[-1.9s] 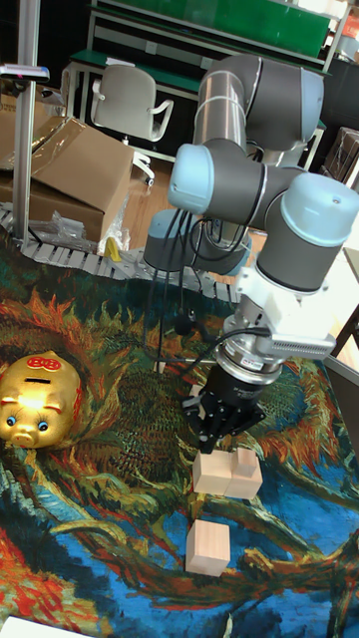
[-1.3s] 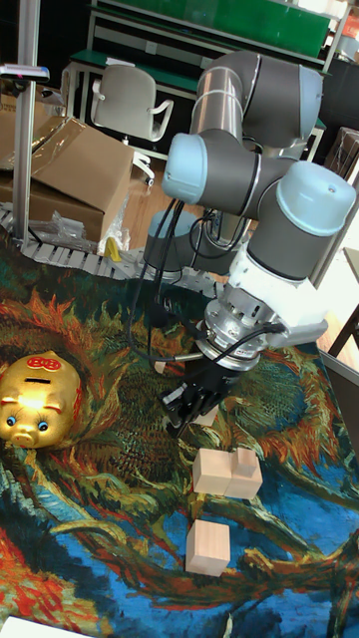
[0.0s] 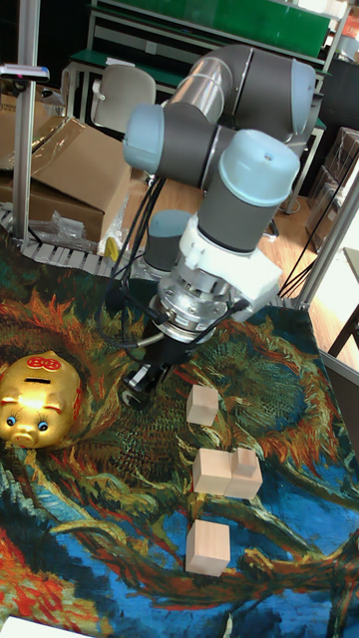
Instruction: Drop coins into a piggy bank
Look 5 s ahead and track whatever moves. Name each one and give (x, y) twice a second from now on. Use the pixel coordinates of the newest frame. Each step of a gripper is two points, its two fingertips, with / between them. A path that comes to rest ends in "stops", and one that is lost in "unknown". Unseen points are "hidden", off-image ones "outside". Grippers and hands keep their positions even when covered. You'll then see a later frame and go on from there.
silver coin: (129, 399) (122, 396) (113, 393) (98, 386) (84, 380) (71, 375) (61, 372) (57, 373) (52, 373) (49, 374) (46, 375)
black two-finger gripper: (134, 404)/(136, 401) (127, 402)/(130, 399) (119, 399)/(122, 395) (104, 391)/(106, 388) (91, 385)/(93, 382) (78, 380)/(80, 377) (69, 377)/(71, 374) (65, 377)/(67, 374) (61, 377)/(62, 374) (58, 378)/(60, 374) (55, 379)/(57, 375)

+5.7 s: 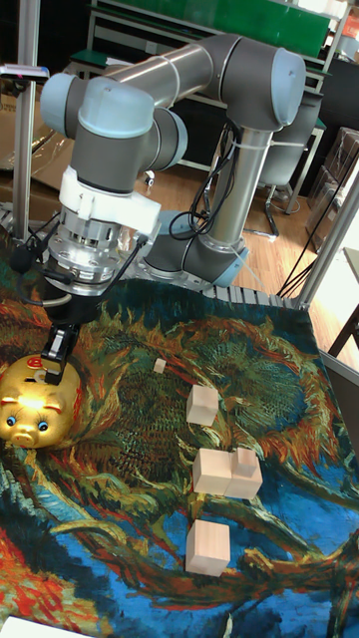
black two-finger gripper: (52, 381)/(53, 377) (52, 379)/(54, 376) (52, 378)/(54, 375) (53, 378)/(55, 375) (52, 376)/(54, 373) (50, 374)/(52, 371) (48, 372)/(50, 369) (62, 379)/(65, 377) (79, 389)/(83, 388) (100, 398)/(107, 399) (127, 407)/(139, 408)

